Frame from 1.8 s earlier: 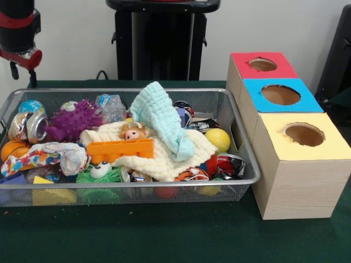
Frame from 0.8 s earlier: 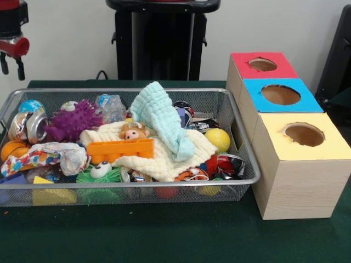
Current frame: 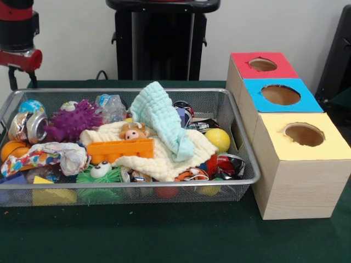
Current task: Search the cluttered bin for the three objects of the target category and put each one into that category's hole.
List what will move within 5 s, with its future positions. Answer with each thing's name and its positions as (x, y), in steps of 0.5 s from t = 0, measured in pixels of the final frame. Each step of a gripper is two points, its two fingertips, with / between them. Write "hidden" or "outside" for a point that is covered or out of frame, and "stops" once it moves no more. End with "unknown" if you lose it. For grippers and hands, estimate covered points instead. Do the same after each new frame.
gripper: (29, 96)/(14, 92) (31, 102)/(15, 99) (34, 108)/(18, 105) (37, 104)/(20, 102) (30, 92)/(14, 89) (23, 86)/(5, 81) (17, 83)/outside (10, 93)/outside (8, 124)/outside (21, 153)/outside (27, 163)/(4, 156)

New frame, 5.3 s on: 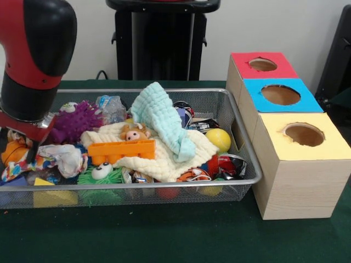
crumpled polka-dot paper: (48, 161) (37, 170) (36, 171) (33, 173) (29, 175) (25, 170) (11, 151) hidden hidden (9, 163) (40, 168)
yellow wedge block: (52, 196) (51, 196) (50, 196) (48, 196) (44, 196) stops
dark blue plastic block: (12, 191) (11, 192) (10, 189) (7, 186) (4, 187) stops
gripper: (23, 161)/(1, 153) (13, 176)/outside (15, 178)/outside (13, 191)/outside outside outside outside outside outside outside outside

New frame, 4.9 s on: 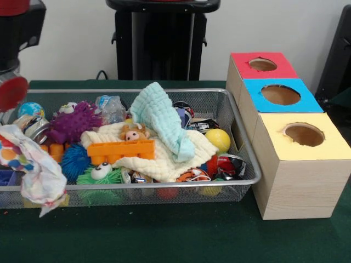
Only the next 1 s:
crumpled polka-dot paper: (31, 167) (78, 173) (118, 181)
gripper: outside (26, 147)/(26, 147) (65, 154)/(65, 154)

